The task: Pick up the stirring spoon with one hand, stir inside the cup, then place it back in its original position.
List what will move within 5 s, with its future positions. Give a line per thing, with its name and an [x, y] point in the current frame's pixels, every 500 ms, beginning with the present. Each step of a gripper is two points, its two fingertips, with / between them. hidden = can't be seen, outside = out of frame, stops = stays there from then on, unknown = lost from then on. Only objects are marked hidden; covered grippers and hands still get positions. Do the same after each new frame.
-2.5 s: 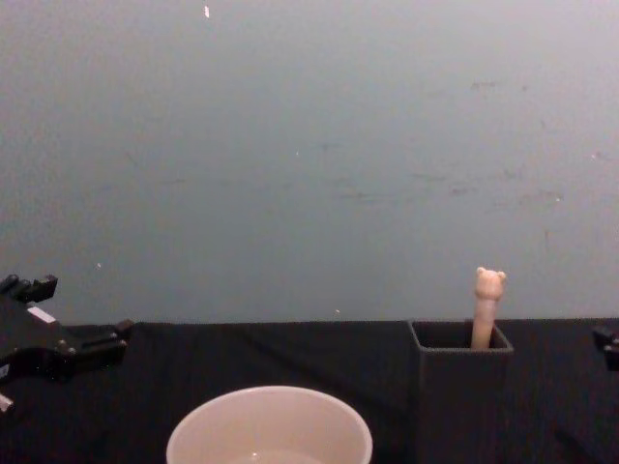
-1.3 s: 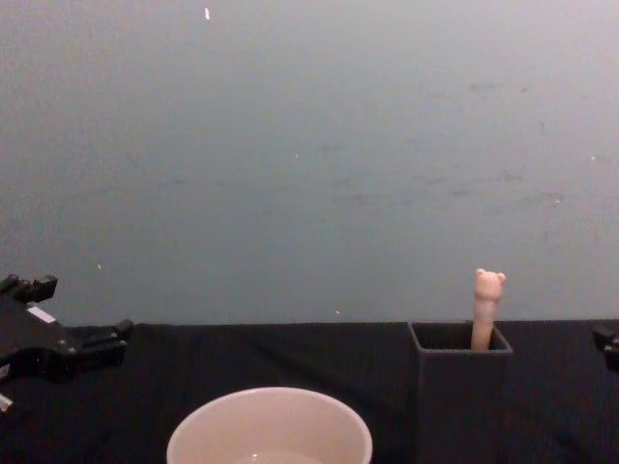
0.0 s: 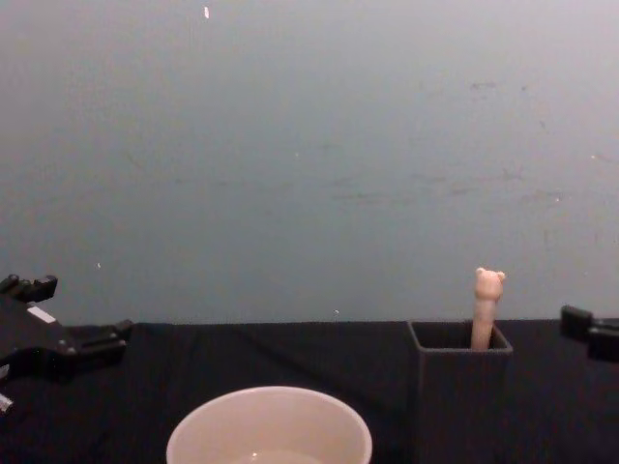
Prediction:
spoon with bear-shaped handle: [476, 372] [476, 372] [476, 372] [476, 372] [476, 372] [476, 372] [476, 372] [483, 371] [485, 370] [482, 344] [478, 311]
robot's right gripper: [570, 319]/outside [503, 320]/[560, 285] [469, 319]/[526, 287] [454, 310]/[511, 284] [450, 309]/[506, 285] [450, 308]/[507, 285] [461, 302]/[494, 289] [475, 298]/[487, 293] [475, 298]/[487, 293] [469, 286]/[482, 282] [470, 242]/[482, 240]

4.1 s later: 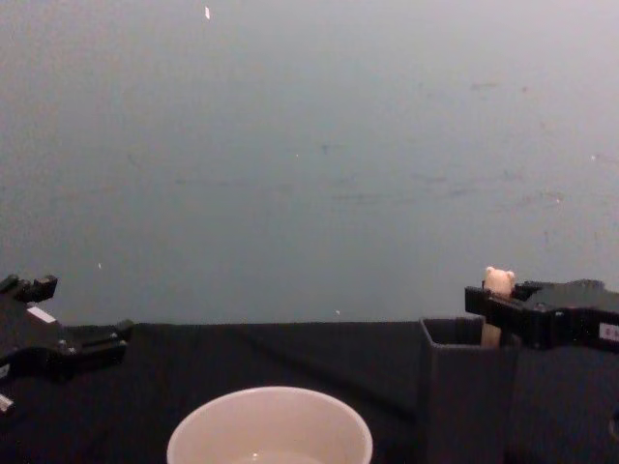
spoon with bear-shaped handle: [485, 370] [481, 337] [477, 304] [478, 247] [481, 175] [410, 195] [344, 274] [314, 337] [281, 364] [274, 364] [288, 351]
robot's right gripper: [475, 298]/[487, 293] [467, 280]/[479, 276] [472, 231]/[484, 230] [488, 169]/[500, 169] [487, 91]/[499, 94] [410, 110]/[423, 112] [338, 184]/[351, 182] [300, 256]/[313, 250] [262, 280]/[276, 273] [224, 298]/[239, 288] [248, 275]/[262, 267]

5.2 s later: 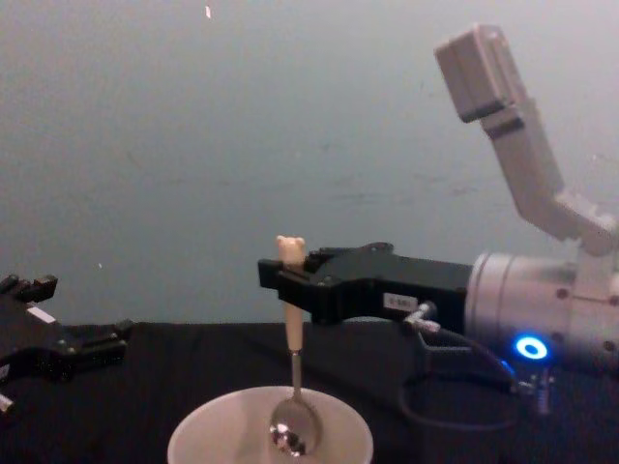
spoon with bear-shaped handle: [294, 346] [329, 375] [293, 407] [303, 407] [312, 406] [322, 406] [284, 405] [247, 404] [284, 397] [322, 389] [290, 410]
robot's right gripper: [270, 271]/[284, 263] [306, 303]/[319, 293] [268, 329]/[282, 317] [231, 328]/[246, 317] [265, 310]/[279, 300] [296, 333]/[309, 321] [251, 361]/[265, 347] [227, 330]/[242, 319] [270, 302]/[284, 294] [312, 313]/[325, 303] [276, 338]/[290, 327]

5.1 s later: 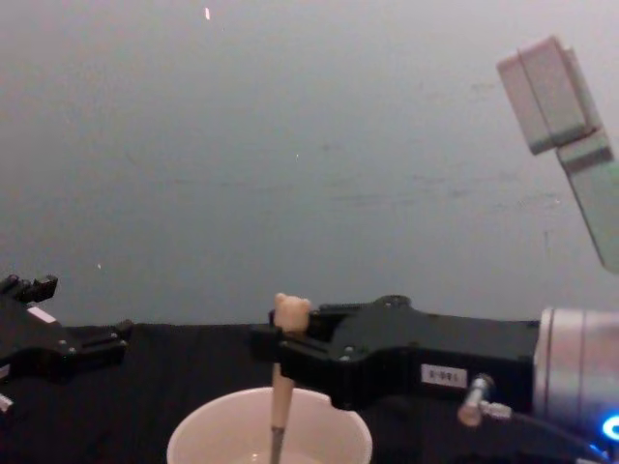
spoon with bear-shaped handle: [280, 416] [236, 405] [268, 396] [300, 388] [293, 375] [310, 341] [357, 266] [401, 240] [445, 213] [464, 224] [468, 260]
robot's right gripper: [262, 338]/[276, 326] [215, 330]/[231, 319] [251, 299]/[266, 290] [280, 318]/[294, 307] [277, 299]/[291, 290] [297, 266]/[312, 259] [355, 189]/[371, 187] [407, 151]/[422, 152] [451, 136]/[466, 138] [492, 120]/[507, 122] [491, 161]/[506, 161]

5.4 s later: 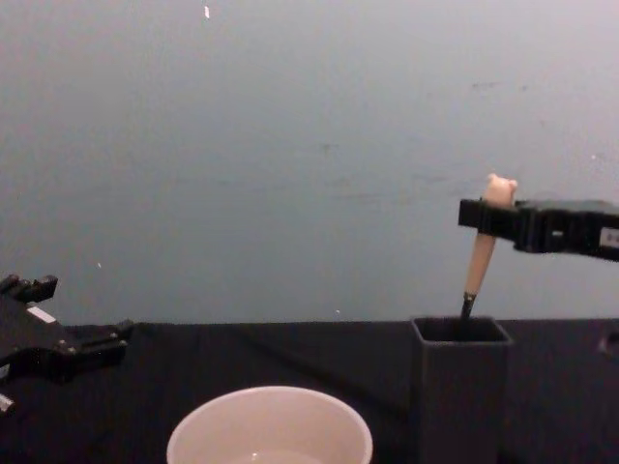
spoon with bear-shaped handle: [471, 288] [465, 319] [460, 350] [459, 364] [463, 367] [469, 371] [471, 376] [471, 376] [473, 375] stops
robot's right gripper: [469, 213]/[484, 211] [454, 260]/[469, 256] [448, 288]/[462, 284] [448, 298]/[462, 293] [452, 297]/[467, 293] [461, 304]/[476, 301] [464, 311]/[478, 307] [464, 311]/[478, 307] [458, 310]/[480, 305] [441, 314]/[493, 302] [438, 303]/[503, 289]

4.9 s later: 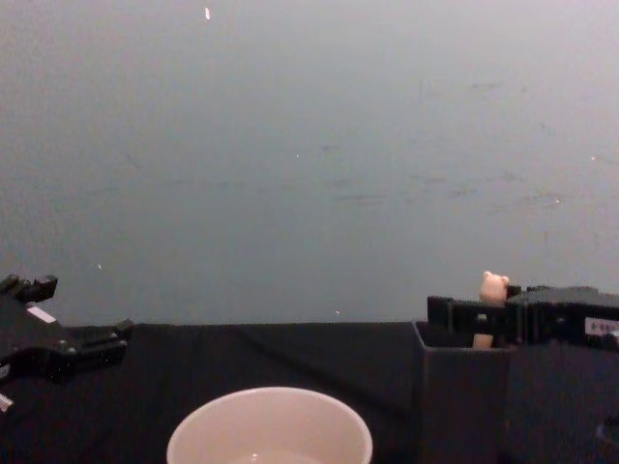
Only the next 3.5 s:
robot's right gripper: [436, 311]/[501, 297] [473, 224]/[543, 218] [547, 222]/outside [556, 315]/outside [556, 322]/outside stops

